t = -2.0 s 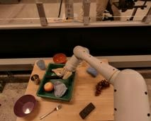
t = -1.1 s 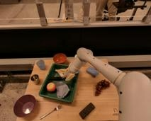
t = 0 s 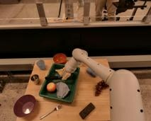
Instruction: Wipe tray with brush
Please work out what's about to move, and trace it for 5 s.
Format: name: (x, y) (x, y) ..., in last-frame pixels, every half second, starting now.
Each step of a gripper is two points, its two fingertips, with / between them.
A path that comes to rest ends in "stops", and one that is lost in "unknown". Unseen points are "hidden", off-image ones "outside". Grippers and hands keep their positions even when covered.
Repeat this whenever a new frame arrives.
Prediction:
black brush: (54, 78) (49, 81) (52, 84) (59, 82) (54, 79) (49, 83) (44, 88) (53, 87) (57, 80) (53, 76) (46, 77)
apple: (51, 87) (51, 87) (51, 87) (53, 88) (53, 88) (53, 89) (52, 90) stops
robot's right gripper: (62, 76)/(61, 75) (56, 78)/(56, 78) (61, 82)/(60, 81) (67, 80)/(66, 79) (62, 77)/(62, 76) (56, 78)/(55, 77) (53, 84)/(53, 84) (62, 84)/(62, 84) (65, 77)/(65, 77) (62, 73)/(62, 72) (52, 74)/(52, 74)

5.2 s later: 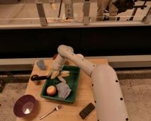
black brush: (43, 78) (48, 84) (54, 86) (57, 81) (52, 78) (46, 82) (45, 87) (53, 87) (56, 81) (50, 78) (44, 81)
gray cloth: (63, 90) (65, 91) (66, 92) stops
peeled banana: (62, 75) (64, 78) (66, 79) (67, 79) (67, 80) (67, 80) (67, 80) (68, 80) stops
robot's right gripper: (51, 75)/(50, 75) (54, 81)/(53, 81) (64, 84)/(63, 83) (67, 78)/(66, 77) (60, 75)/(60, 74) (52, 78)/(52, 78) (53, 84)/(52, 84) (62, 84)/(61, 83) (66, 79)/(65, 78) (60, 74)/(59, 73) (51, 79)/(50, 78)

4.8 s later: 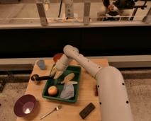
black brush: (45, 78) (41, 86) (50, 87) (52, 87) (54, 87) stops
robot's right gripper: (53, 76)/(52, 75) (50, 81)/(50, 81) (60, 82)/(59, 82) (64, 83)/(63, 82) (63, 83)/(62, 82) stops

